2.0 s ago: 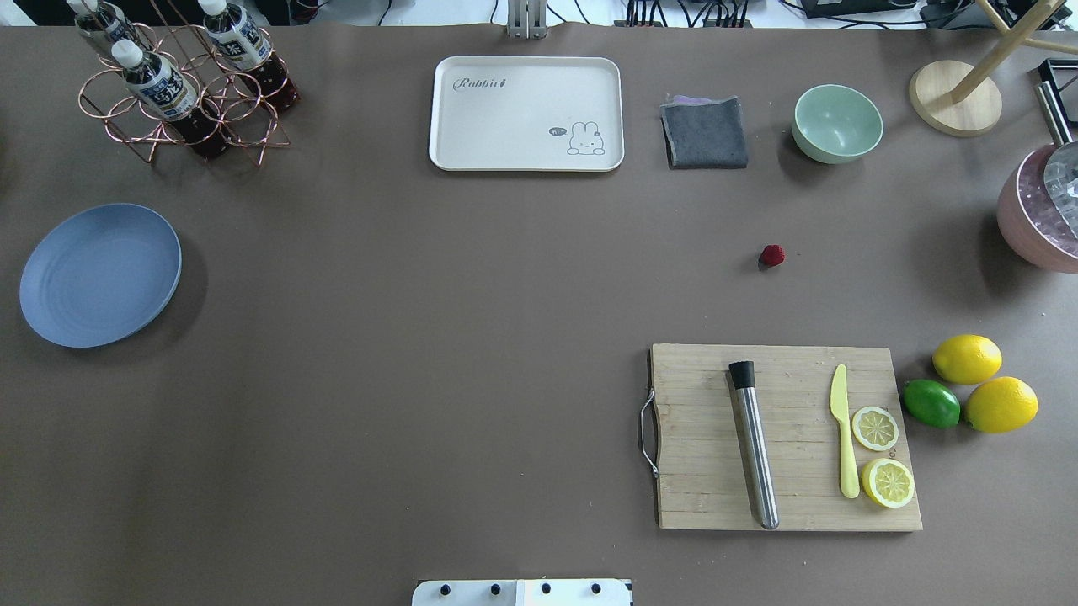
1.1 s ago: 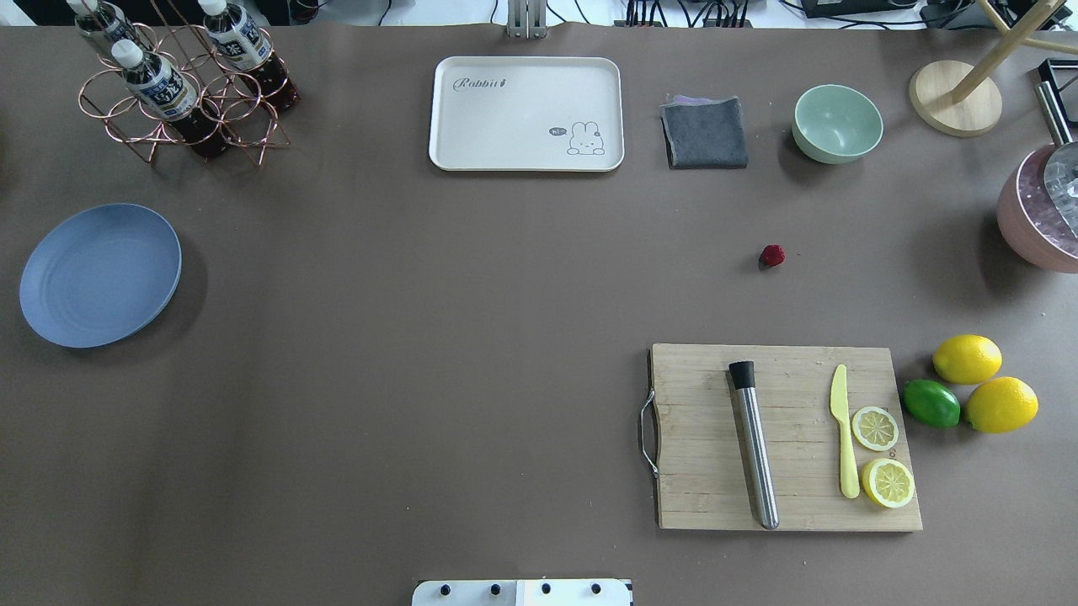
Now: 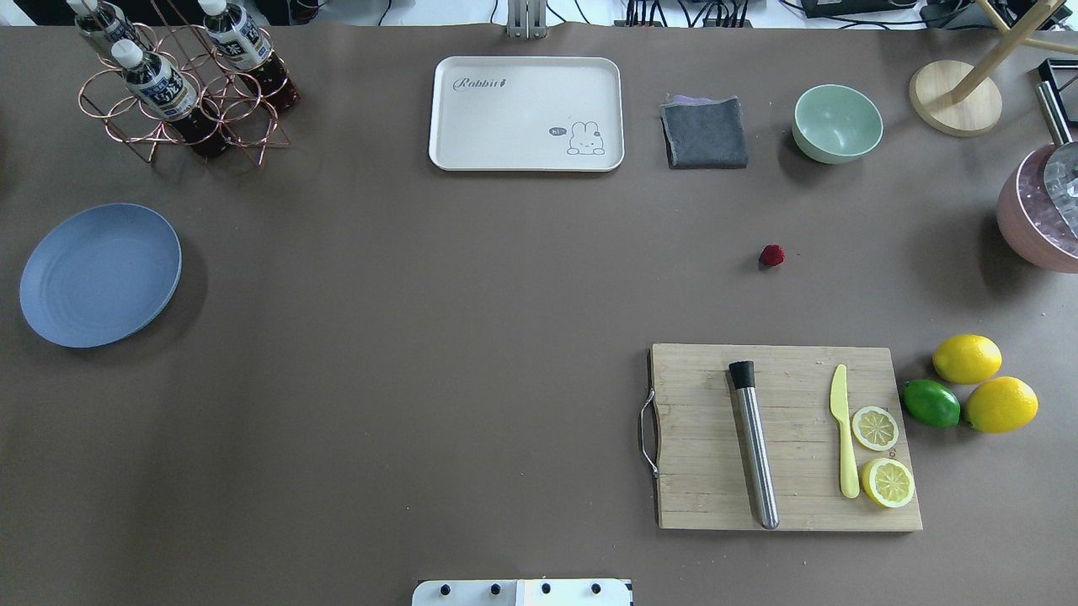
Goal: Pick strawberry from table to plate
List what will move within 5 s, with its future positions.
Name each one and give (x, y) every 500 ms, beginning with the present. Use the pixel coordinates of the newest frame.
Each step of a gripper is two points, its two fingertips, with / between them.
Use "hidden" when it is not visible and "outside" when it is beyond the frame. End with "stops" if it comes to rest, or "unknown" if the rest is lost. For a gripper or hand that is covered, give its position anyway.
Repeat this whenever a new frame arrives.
blue plate: (101, 276) (101, 276) (101, 276) (101, 276) (101, 276) (101, 276) (102, 277) (128, 270) (225, 267) (354, 269) (439, 275)
robot's left gripper: outside outside outside outside outside/(30, 228) (4, 246)/(48, 256) (37, 261)/(54, 265) (65, 257)/(67, 258) (120, 238)/(122, 238) (272, 263)/(274, 262) (399, 286)/(402, 285)
robot's right gripper: outside outside outside (1055, 217)/outside (1012, 217)/(1076, 210) stops

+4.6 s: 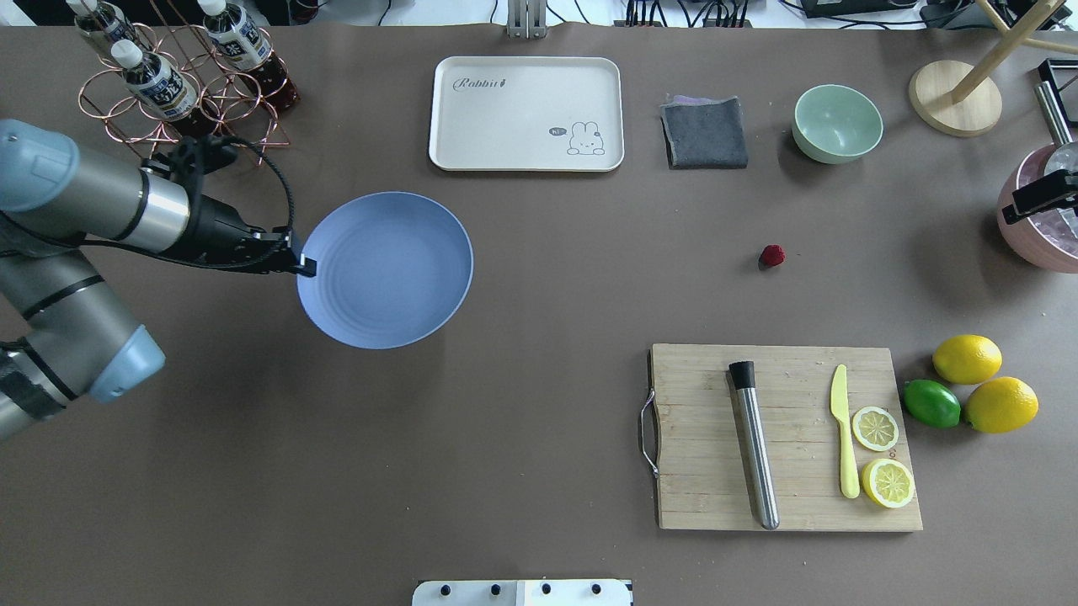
blue plate: (384, 269) (456, 276) (521, 283) stops
robot's left gripper: (309, 270)/(312, 270) (415, 289)/(418, 288) (448, 288)/(450, 287) (444, 287)/(458, 283) (379, 263)/(428, 249) (268, 229)/(317, 219) (129, 198)/(178, 195) (72, 190)/(122, 189) stops
robot's right gripper: (1011, 215)/(1075, 208) (1011, 216)/(1076, 208) (1012, 217)/(1076, 209) (1011, 214)/(1076, 206) (957, 193)/(1019, 181) (830, 194)/(892, 188) (749, 222)/(808, 217) (747, 235)/(797, 231) (753, 240)/(797, 237) (746, 248)/(790, 246) (752, 255)/(782, 253)

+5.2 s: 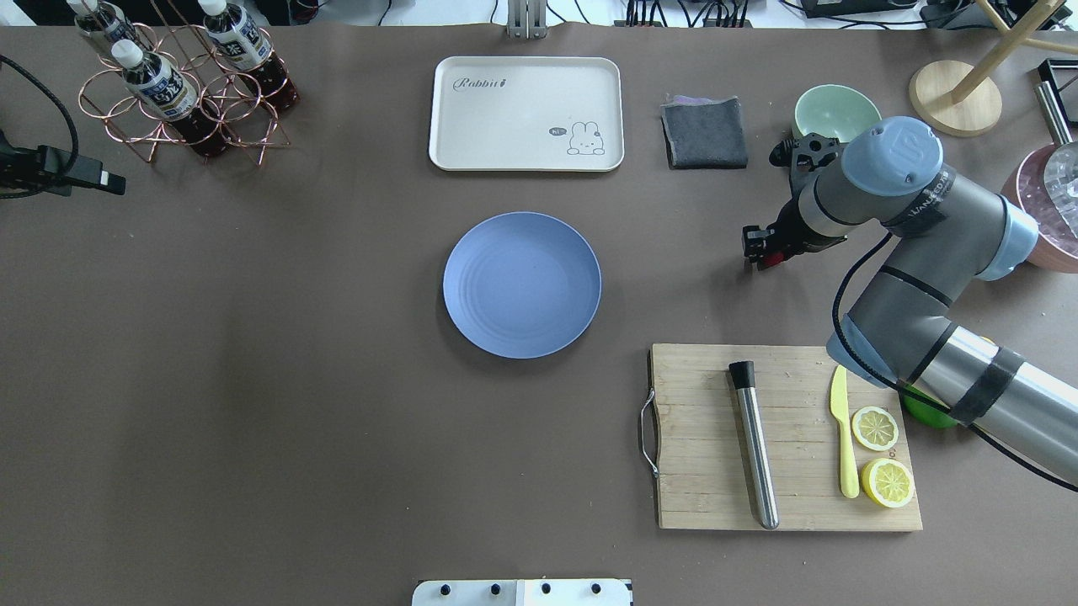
red strawberry: (771, 256) (717, 256) (661, 260) (586, 296) hidden hidden hidden hidden (526, 288) stops
robot's left gripper: (70, 190)/(120, 190) (67, 194)/(117, 193) (2, 194)/(57, 195) outside outside outside outside outside outside outside outside
robot's right gripper: (754, 254)/(776, 253) (731, 247)/(752, 246) (645, 258)/(667, 260) (575, 294)/(598, 297) (520, 303)/(541, 306) (518, 281)/(539, 283) (520, 282)/(541, 284) (519, 286)/(540, 288) (503, 280)/(554, 281) (527, 219)/(591, 221) (713, 146)/(781, 138)

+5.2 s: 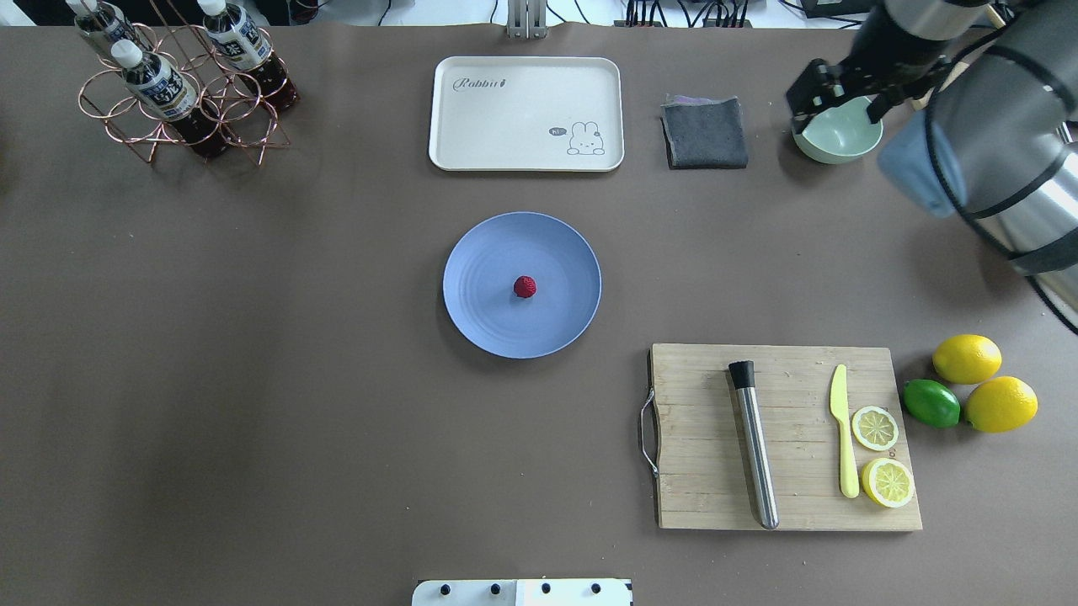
robot's right gripper: (804, 128)/(873, 117) (1043, 131)/outside outside outside outside outside stops

